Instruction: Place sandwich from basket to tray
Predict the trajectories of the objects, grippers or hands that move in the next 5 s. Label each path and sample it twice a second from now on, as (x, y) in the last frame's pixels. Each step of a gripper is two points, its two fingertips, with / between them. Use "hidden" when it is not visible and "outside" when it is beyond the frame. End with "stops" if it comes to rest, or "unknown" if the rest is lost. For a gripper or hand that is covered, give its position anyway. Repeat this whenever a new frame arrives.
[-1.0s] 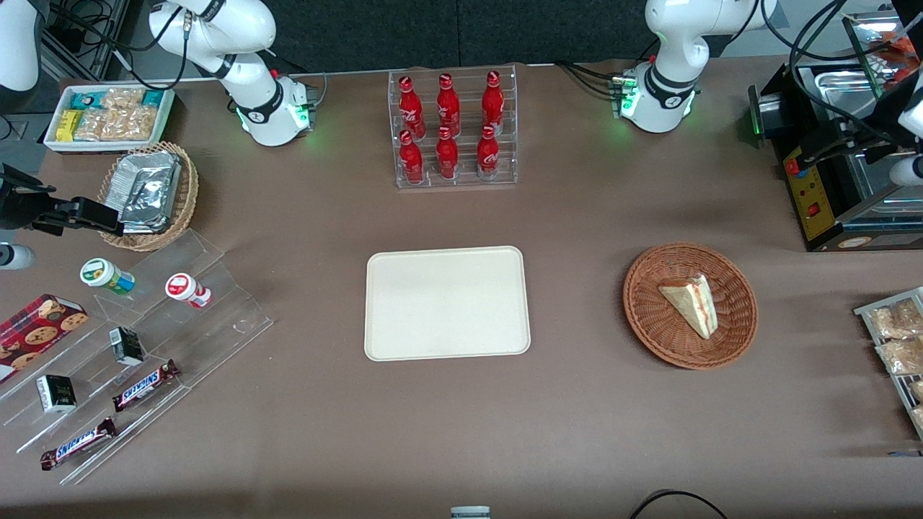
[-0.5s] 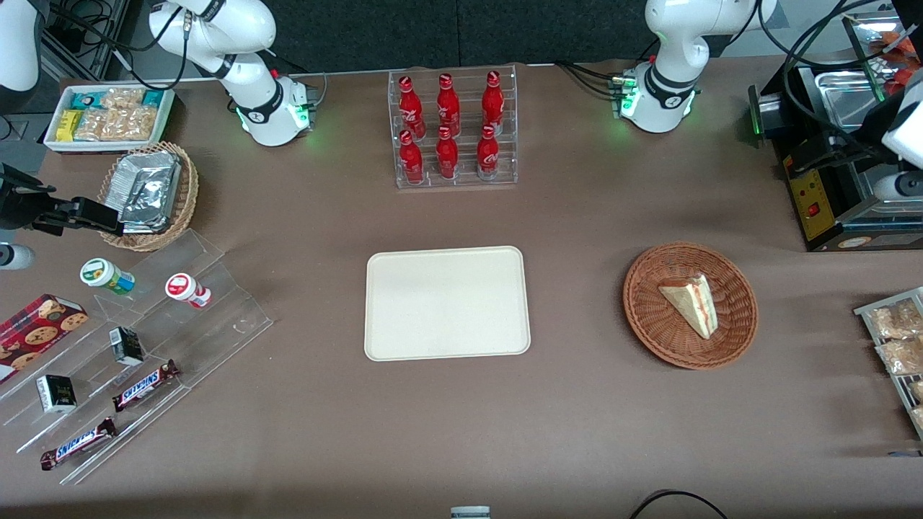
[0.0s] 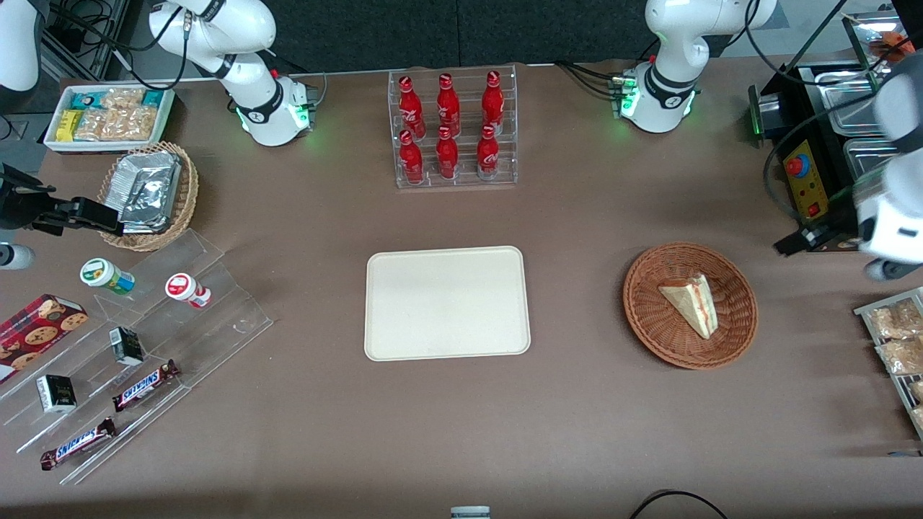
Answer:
triangular sandwich: (692, 303) (692, 304) (692, 305) (692, 306) (690, 304) (664, 279) (578, 265) (499, 277) (474, 289) stops
gripper: (779, 248)/(821, 223) (736, 292)/(764, 262) (693, 304)/(721, 276) (685, 310)/(711, 283) (686, 305)/(701, 290) (670, 267)/(678, 262) (575, 236)/(584, 233) (494, 246)/(501, 245) (469, 268)/(477, 267) (472, 273)/(479, 272) (463, 278)/(482, 275)

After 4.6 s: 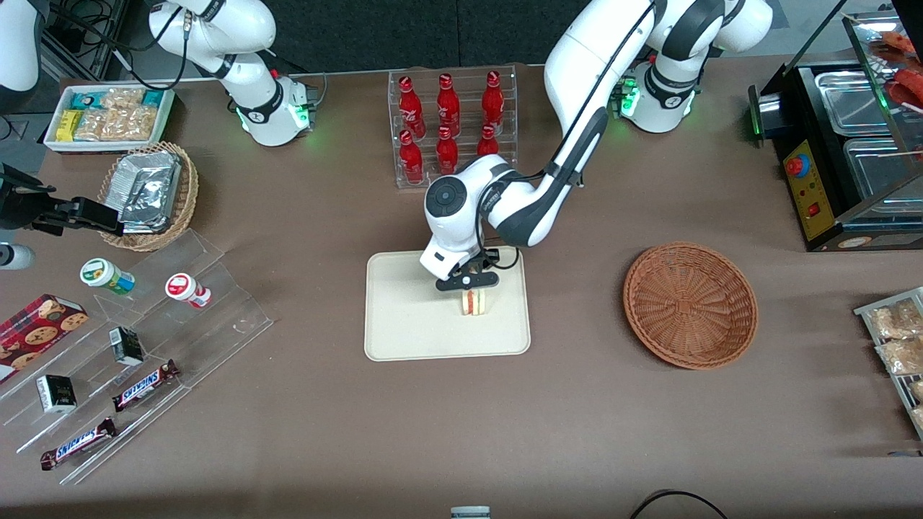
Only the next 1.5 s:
gripper: (471, 274)/(478, 273) (459, 279)/(485, 274) (512, 250)/(559, 233) (628, 235)/(679, 214)

